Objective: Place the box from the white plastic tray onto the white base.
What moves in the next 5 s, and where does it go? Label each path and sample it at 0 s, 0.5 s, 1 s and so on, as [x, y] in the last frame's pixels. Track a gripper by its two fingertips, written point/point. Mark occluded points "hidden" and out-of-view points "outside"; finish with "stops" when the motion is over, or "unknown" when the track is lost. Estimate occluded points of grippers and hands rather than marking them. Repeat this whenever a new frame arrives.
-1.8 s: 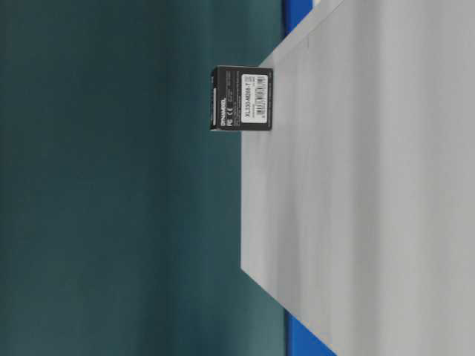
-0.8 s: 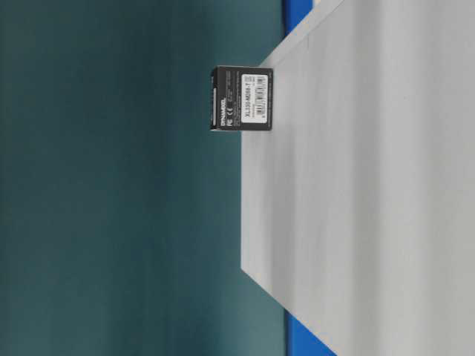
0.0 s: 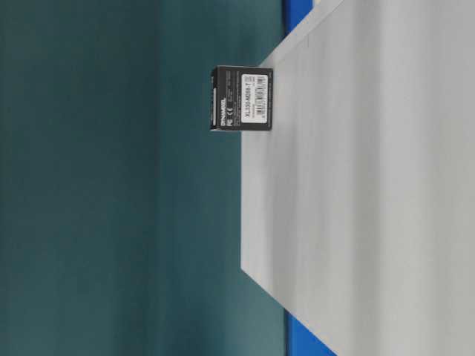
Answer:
black Dynamixel box: hidden hidden hidden hidden hidden hidden hidden [97, 9] [156, 35] [216, 61] [263, 81]

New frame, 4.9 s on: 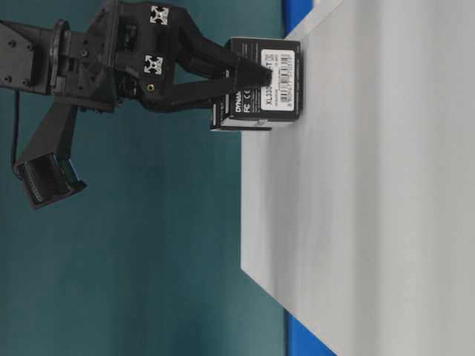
black robot gripper: [270, 76]/[258, 88] [274, 72]/[261, 85] [277, 69]/[263, 82] [280, 70]/[264, 84] [288, 69]/[267, 85] [251, 67]/[230, 82] [145, 61]/[131, 72] [39, 55]/[33, 61] outside outside outside

